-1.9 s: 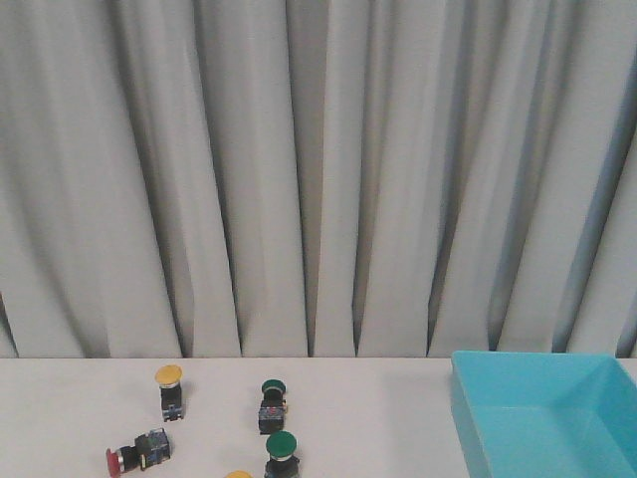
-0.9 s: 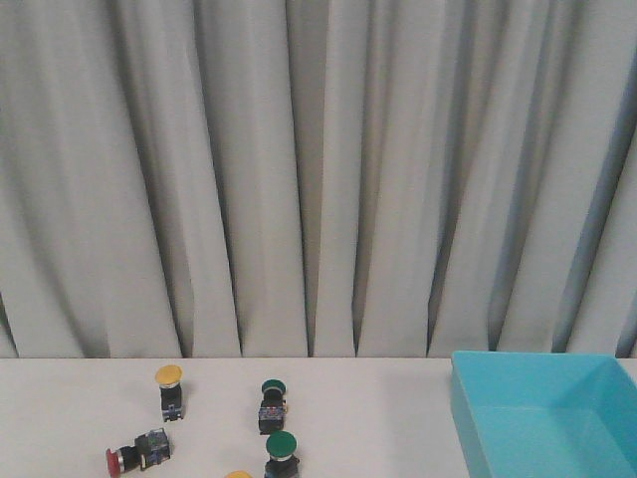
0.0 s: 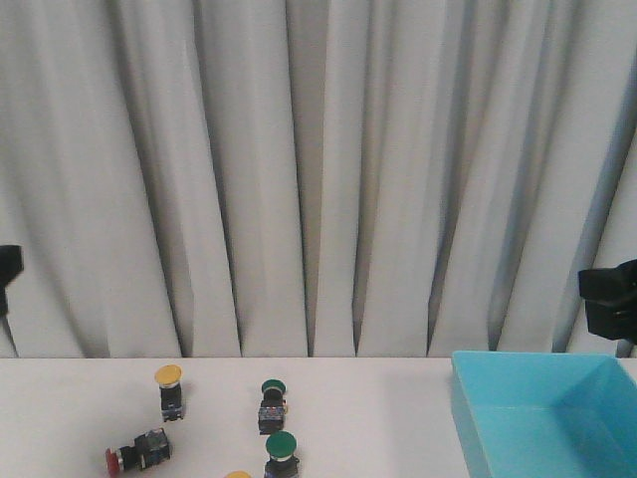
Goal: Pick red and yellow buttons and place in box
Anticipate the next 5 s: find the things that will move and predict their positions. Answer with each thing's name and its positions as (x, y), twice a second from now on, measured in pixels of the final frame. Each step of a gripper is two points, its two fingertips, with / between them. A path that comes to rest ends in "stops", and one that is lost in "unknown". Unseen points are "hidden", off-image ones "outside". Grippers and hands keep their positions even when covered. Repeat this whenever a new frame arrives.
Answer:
red push button: hidden hidden hidden hidden hidden hidden hidden (156, 415) (266, 363) (318, 345) (315, 335)
robot's left gripper: outside/(0, 261) (21, 320)/(87, 324) (100, 377)/(147, 385) (119, 447)/(162, 455) outside outside outside (126, 452)/(150, 456) (251, 329)/(269, 327) (307, 328)/(326, 325) (308, 326)/(327, 312)
robot's right gripper: (589, 284)/(629, 277) (573, 277)/outside (566, 299)/(628, 288) (565, 314)/(626, 302) (565, 318)/(625, 306) (565, 321)/(625, 309) (565, 324)/(625, 312) (538, 330)/(588, 296) (410, 358)/(434, 292) (329, 413)/(347, 334) (335, 379)/(358, 307)

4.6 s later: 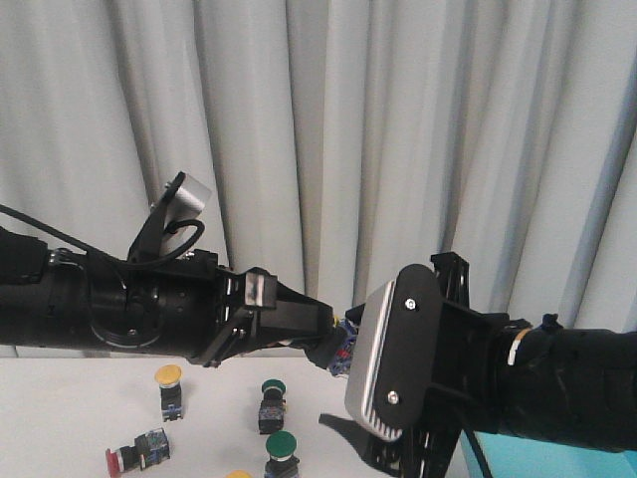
red push button: (324, 345) (313, 332) (315, 310) (318, 316) (318, 316) (317, 312) (313, 314) (430, 242) (564, 291) (555, 446) (541, 475)
robot's left gripper: (309, 327)/(329, 322) (308, 323)/(327, 306) (316, 303)/(332, 281) (321, 312)/(337, 290) (321, 312)/(337, 290) (316, 308)/(336, 279) (288, 261)/(312, 222) (232, 236)/(271, 248) (237, 247)/(273, 264) (249, 269)/(283, 288) (227, 322)/(264, 336)
robot's right gripper: (331, 407)/(350, 331) (335, 376)/(358, 305) (328, 368)/(353, 307) (335, 345)/(351, 308) (335, 345)/(351, 308) (335, 344)/(351, 307) (332, 350)/(348, 313) (376, 292)/(401, 267) (559, 342)/(587, 338) outside (547, 472)/(588, 469)

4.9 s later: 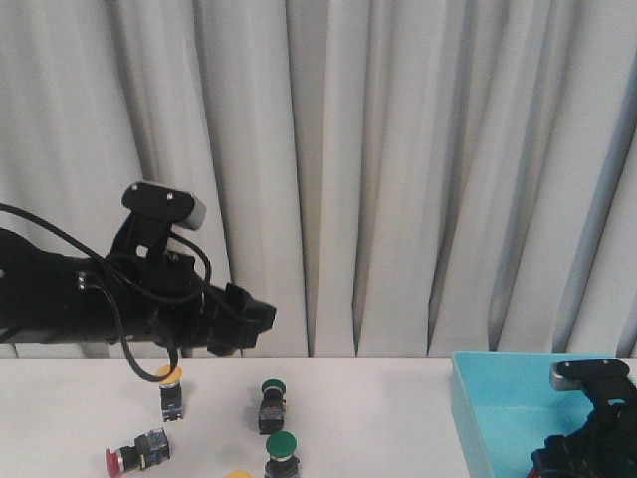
yellow push button: (238, 476) (238, 476) (238, 476) (238, 476) (238, 476) hidden hidden hidden (255, 398) (311, 325) (345, 331)
robot's left gripper: (232, 302)/(269, 317) (213, 449)/(252, 461) (224, 462)/(262, 471) (208, 464)/(248, 473) (219, 469)/(258, 476) outside outside outside (240, 433)/(264, 438) (299, 306)/(323, 307) (344, 317)/(367, 319)
robot's right gripper: outside/(591, 476) (555, 416)/(599, 416) (572, 377)/(620, 375) (588, 352)/outside (583, 349)/(634, 348) (583, 349)/(633, 348) (583, 349)/(633, 348) (582, 349)/(633, 348) (530, 350)/(572, 327) (392, 381)/(417, 325) (355, 358)/(381, 298)

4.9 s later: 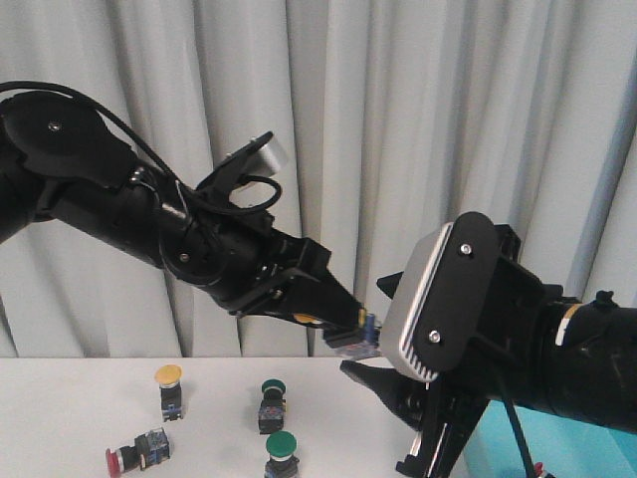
yellow push button: (343, 332) (352, 326) (360, 322) (361, 328) (360, 330) (360, 322) (374, 301) (469, 256) (560, 262) (598, 351) (599, 434)
robot's left gripper: (328, 315)/(352, 316) (365, 322)/(387, 327) (359, 303)/(381, 308) (357, 306)/(380, 310) (347, 316)/(371, 320) (334, 303)/(372, 313) (349, 211)/(381, 218) (123, 173)/(152, 181) (33, 285)/(33, 285) (46, 399)/(46, 399) (47, 399)/(47, 399)
robot's right gripper: (355, 359)/(381, 298) (356, 361)/(382, 300) (358, 357)/(380, 303) (362, 348)/(376, 314) (360, 355)/(374, 321) (361, 352)/(375, 319) (360, 352)/(375, 320) (408, 315)/(427, 291) (585, 272)/(612, 264) (559, 398)/(580, 394) (591, 472)/(613, 474)

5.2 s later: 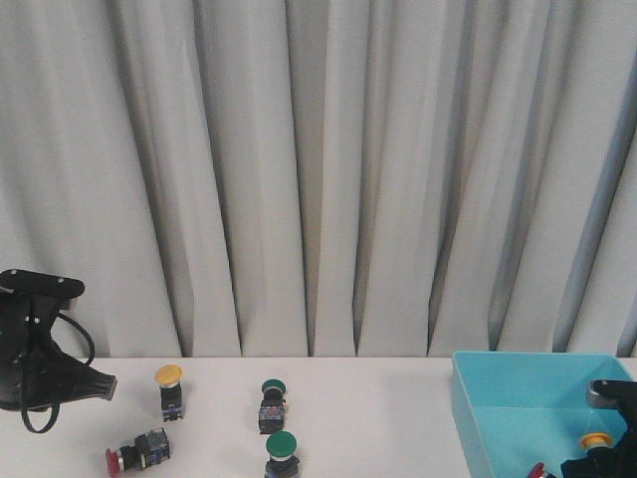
yellow push button: (599, 457) hidden (596, 472) stops
robot's left gripper: (47, 399)/(47, 399) (47, 399)/(47, 399) (52, 363)/(52, 363) (17, 293)/(17, 293) (31, 281)/(31, 281) outside outside outside outside stops
robot's right gripper: outside outside (583, 315)/(623, 310) (615, 207)/(616, 207) outside outside stops

